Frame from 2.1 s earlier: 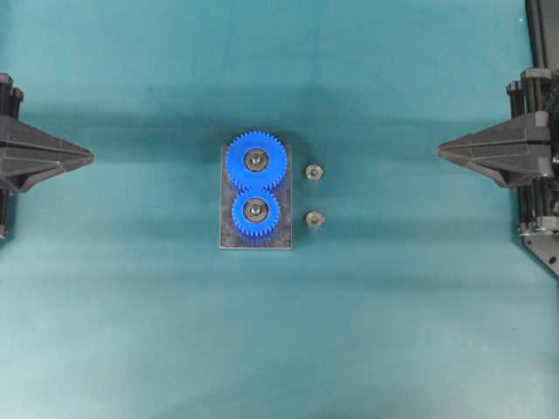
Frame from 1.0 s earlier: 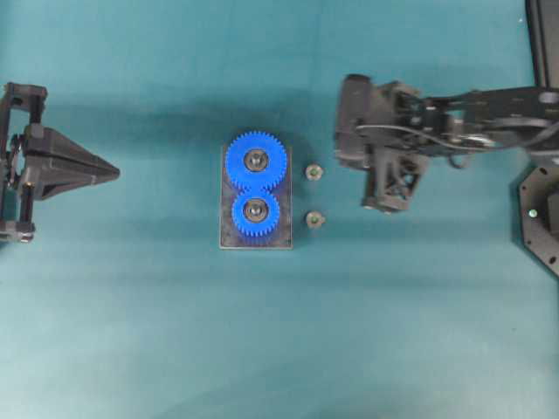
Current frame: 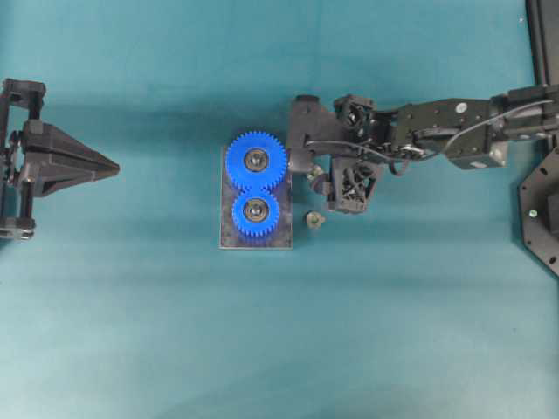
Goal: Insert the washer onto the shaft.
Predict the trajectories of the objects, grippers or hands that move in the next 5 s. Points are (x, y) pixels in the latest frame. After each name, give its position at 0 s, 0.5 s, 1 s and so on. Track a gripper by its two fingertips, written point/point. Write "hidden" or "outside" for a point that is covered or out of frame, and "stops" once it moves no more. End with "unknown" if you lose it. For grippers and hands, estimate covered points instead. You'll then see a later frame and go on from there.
small metal washer: (314, 172) (314, 172) (293, 160) (272, 147) (253, 160) stops
robot's left gripper: (124, 168)/(124, 171) (119, 165)/(119, 168) (112, 163)/(112, 166) (109, 164)/(109, 167) (100, 163)/(100, 166) (99, 163)/(99, 166) (98, 164)/(98, 167) (96, 163)/(95, 167) stops
robot's right gripper: (314, 188)/(318, 151) (315, 182)/(317, 158) (317, 175)/(318, 158) (281, 156)/(282, 137) (258, 163)/(259, 144) (256, 166)/(257, 147) (254, 165)/(255, 146) (255, 165)/(256, 146) (257, 166)/(258, 147) (256, 166)/(257, 147) (254, 174)/(257, 137)

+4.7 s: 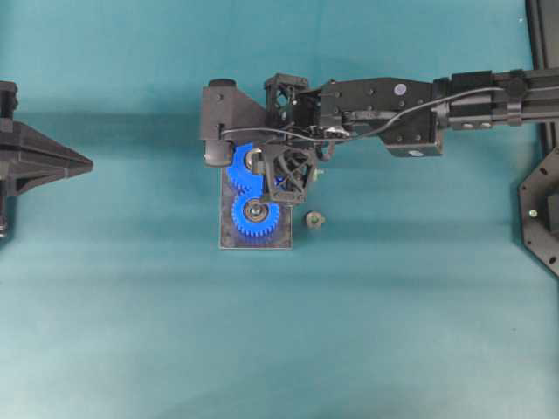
small metal washer: (314, 219) (314, 219) (314, 219) (314, 219) hidden (314, 219) (314, 219) (306, 212) (267, 207) (254, 207) (254, 208)
robot's right gripper: (255, 166)/(256, 147) (254, 171)/(257, 134) (296, 180)/(299, 141) (309, 231)/(309, 198) (311, 242)/(310, 210) (317, 236)/(318, 205) (318, 233)/(319, 208) (311, 217)/(312, 200) (266, 208)/(267, 190) (256, 210)/(256, 191) (256, 216)/(257, 198)

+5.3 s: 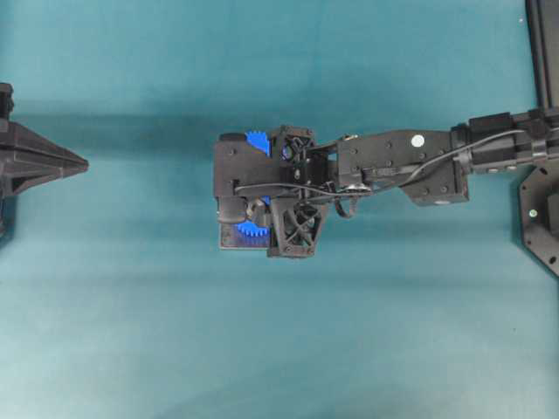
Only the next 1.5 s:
robot's right gripper: (257, 217)/(257, 199) (257, 218)/(258, 200) (254, 221)/(259, 173) (290, 211)/(294, 162)

